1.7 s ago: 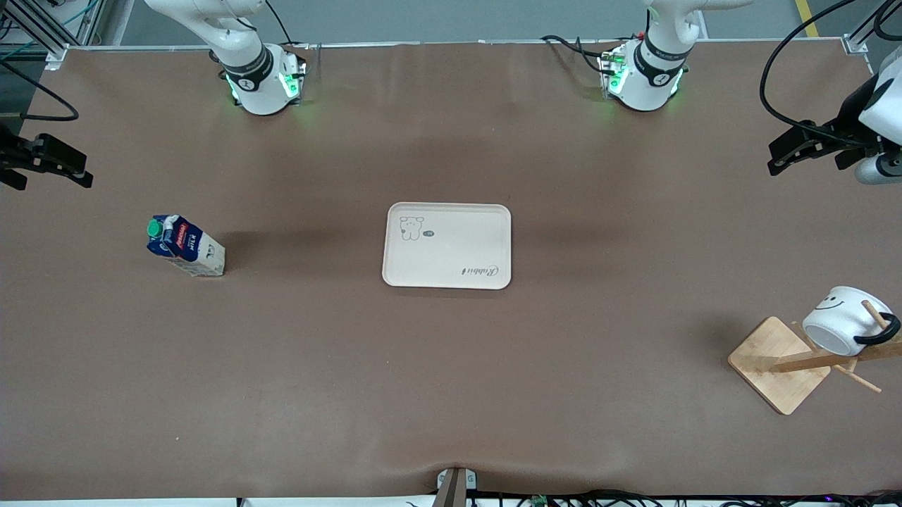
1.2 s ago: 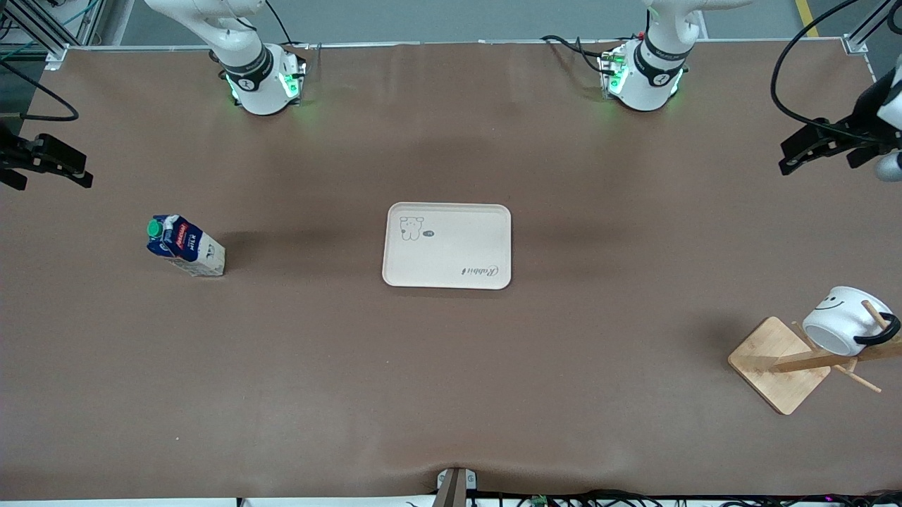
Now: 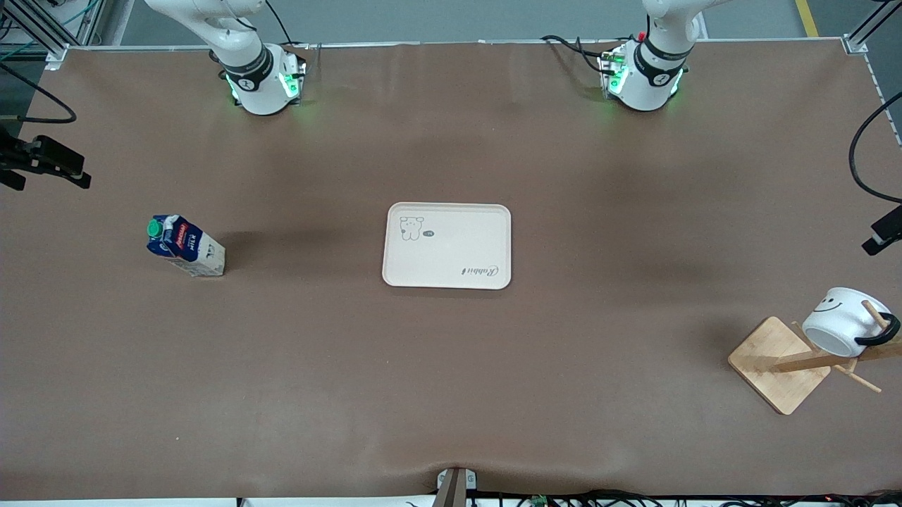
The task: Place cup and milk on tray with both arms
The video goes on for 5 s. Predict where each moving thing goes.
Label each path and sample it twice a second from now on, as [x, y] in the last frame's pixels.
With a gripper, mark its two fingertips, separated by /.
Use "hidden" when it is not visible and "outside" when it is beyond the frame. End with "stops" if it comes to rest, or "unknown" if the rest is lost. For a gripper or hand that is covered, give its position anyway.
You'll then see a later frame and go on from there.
white smiley mug: [848, 321] [848, 321] [848, 321] [848, 321] [850, 322] [851, 319] [844, 308] [829, 290] [783, 277] [711, 269] [641, 262]
robot's left gripper: [871, 251]/outside [863, 271]/outside [851, 290]/[887, 295] [840, 309]/[872, 313] [842, 317]/[857, 319] [838, 318]/[842, 319] [826, 304]/[829, 305] [814, 279]/[817, 279] [773, 275]/[776, 275] [692, 272]/[695, 272] [627, 270]/[629, 268]
robot's right gripper: [25, 185]/[86, 183] [25, 185]/[86, 184] [25, 186]/[86, 184] [32, 193]/[91, 191] [33, 194]/[92, 193] [33, 195]/[92, 194] [33, 201]/[92, 199] [41, 208]/[100, 206] [43, 209]/[101, 207] [48, 213]/[105, 211] [58, 220]/[114, 218]

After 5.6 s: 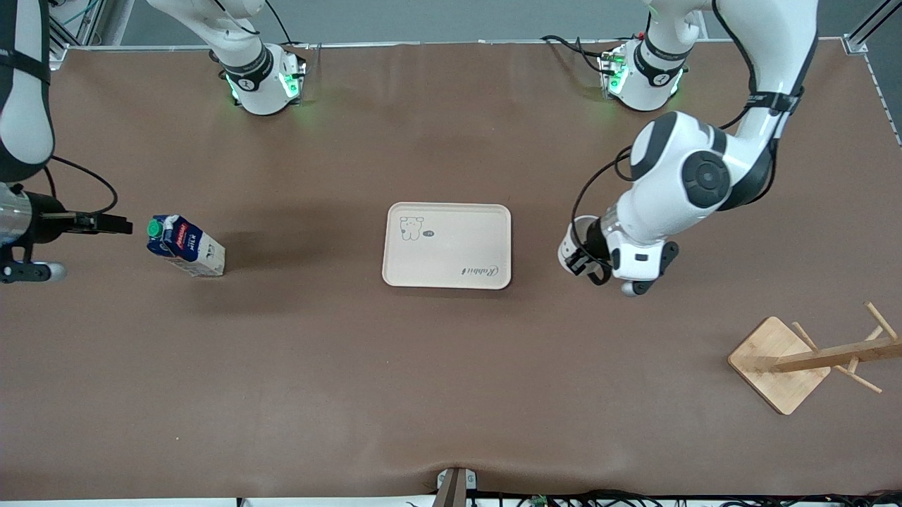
white smiley mug: [584, 249] [545, 237] [519, 229] [502, 224] [493, 221] stops
blue and white milk carton: [186, 245] [186, 245] [186, 245] [186, 245] [186, 245] [188, 245] [167, 225] [207, 224] [277, 227] [351, 231] [403, 233]
robot's left gripper: [569, 263]/[572, 260] [530, 254]/[532, 251] [503, 245]/[505, 242] [481, 240]/[483, 237] [477, 235]/[479, 232] [474, 232]/[476, 230] [473, 240]/[481, 230] [465, 252]/[486, 224] [503, 268]/[525, 234] [581, 293]/[609, 258] [665, 296]/[702, 267]
robot's right gripper: [82, 227]/[129, 228] [113, 230]/[155, 232] [131, 227]/[171, 229] [141, 228]/[180, 229] [150, 234]/[187, 233] [161, 232]/[181, 231] [133, 213]/[155, 211] [169, 206]/[194, 203] [272, 214]/[297, 211] [352, 221]/[375, 219] [386, 221]/[407, 219]

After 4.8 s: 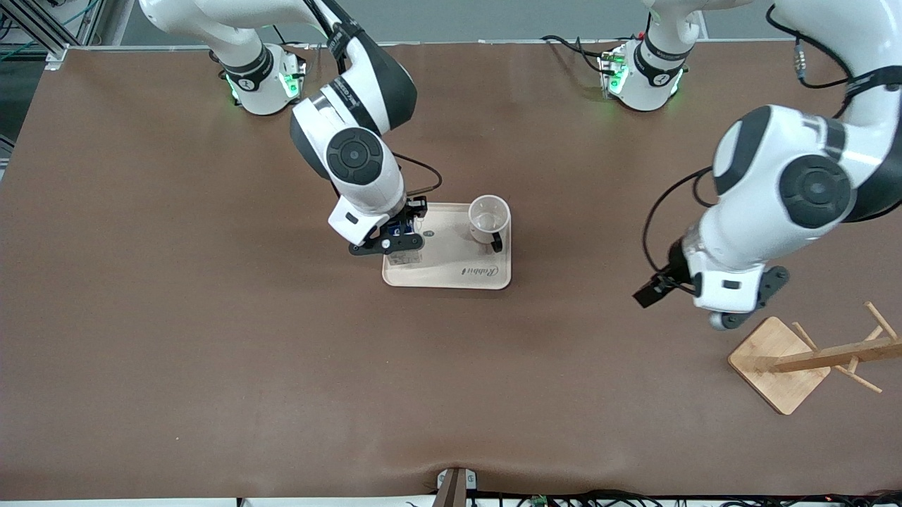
robot's left gripper: [640, 296]/[675, 266] [696, 290]/[737, 265] [740, 266]/[787, 244] [750, 247]/[800, 225] [757, 229]/[810, 209] [765, 212]/[820, 191] [783, 195]/[847, 182] [767, 171]/[829, 159] [760, 157]/[820, 149] [757, 153]/[818, 147] [753, 153]/[814, 147]
robot's right gripper: [384, 221]/[406, 218] [391, 223]/[412, 220] [396, 222]/[417, 219] [394, 222]/[420, 219] [385, 222]/[425, 217] [369, 217]/[412, 214] [352, 226]/[398, 225] [228, 231]/[276, 241] [99, 218]/[152, 224] [95, 199]/[141, 205] [61, 194]/[115, 195]

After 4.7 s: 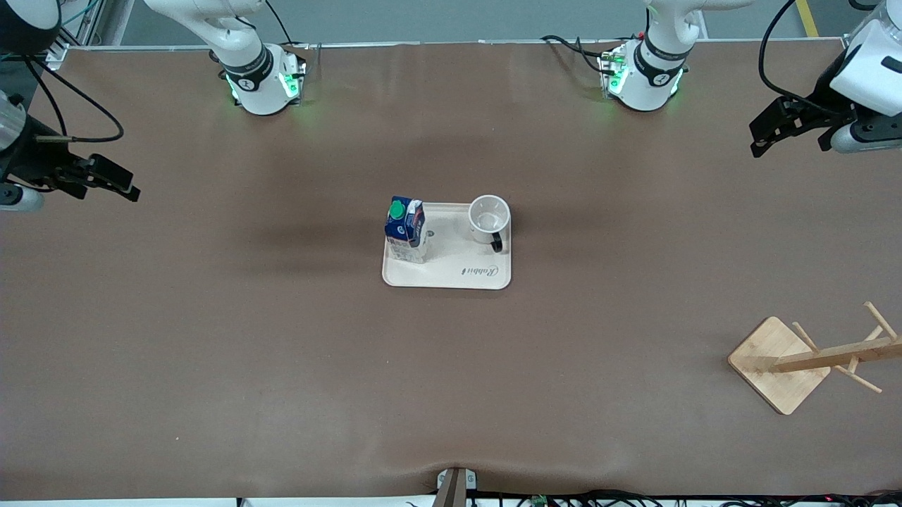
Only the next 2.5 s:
robot's right gripper: [86, 194]/[135, 196] [61, 203]/[115, 204] [63, 201]/[117, 202] [71, 198]/[124, 199] [70, 196]/[124, 197] unknown

